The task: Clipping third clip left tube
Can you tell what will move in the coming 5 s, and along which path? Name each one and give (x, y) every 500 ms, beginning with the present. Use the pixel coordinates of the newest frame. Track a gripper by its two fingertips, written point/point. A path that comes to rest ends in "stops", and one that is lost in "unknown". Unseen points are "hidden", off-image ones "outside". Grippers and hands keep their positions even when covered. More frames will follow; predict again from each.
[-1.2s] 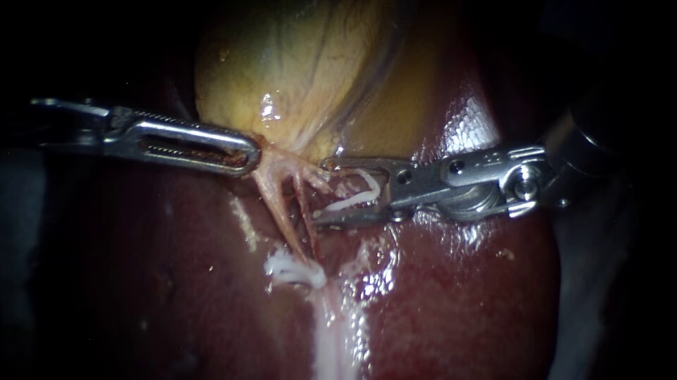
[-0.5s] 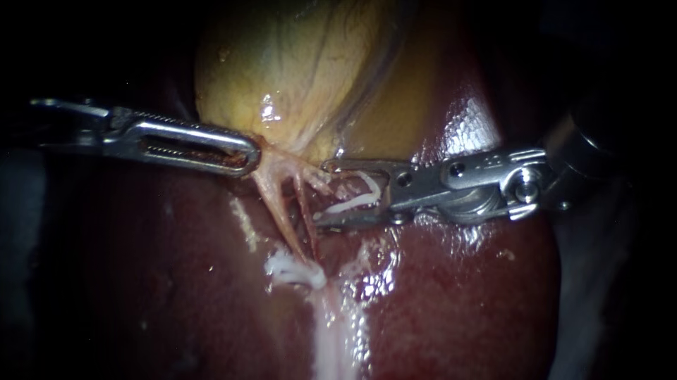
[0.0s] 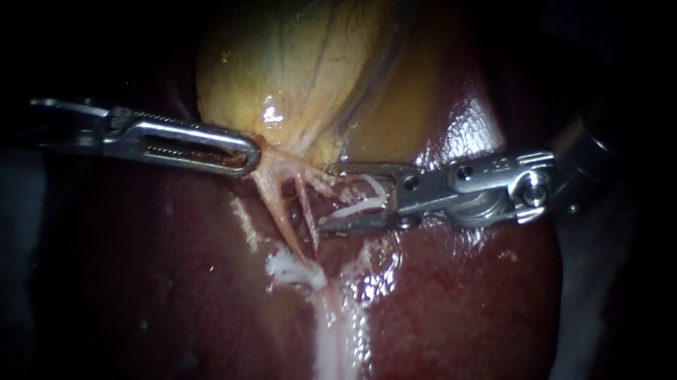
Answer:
white surgical clip: (359, 196) (362, 205) (367, 214) (363, 225) (355, 234) (338, 235) (320, 231) (293, 229) (273, 230) (262, 227) (253, 223)
pinkish tissue tube (duct): (284, 220) (284, 220) (284, 220) (284, 220) (284, 220) (284, 220) (284, 220) (280, 220) (274, 218) (269, 216) (265, 214)
right gripper: (329, 170)/(318, 229) (332, 180)/(320, 240) (334, 191)/(322, 251) (327, 201)/(316, 265) (317, 210)/(304, 273) (302, 212)/(287, 274) (287, 207)/(270, 270) (261, 208)/(245, 266) (238, 213)/(224, 265) (227, 210)/(214, 259) (218, 210)/(207, 248)

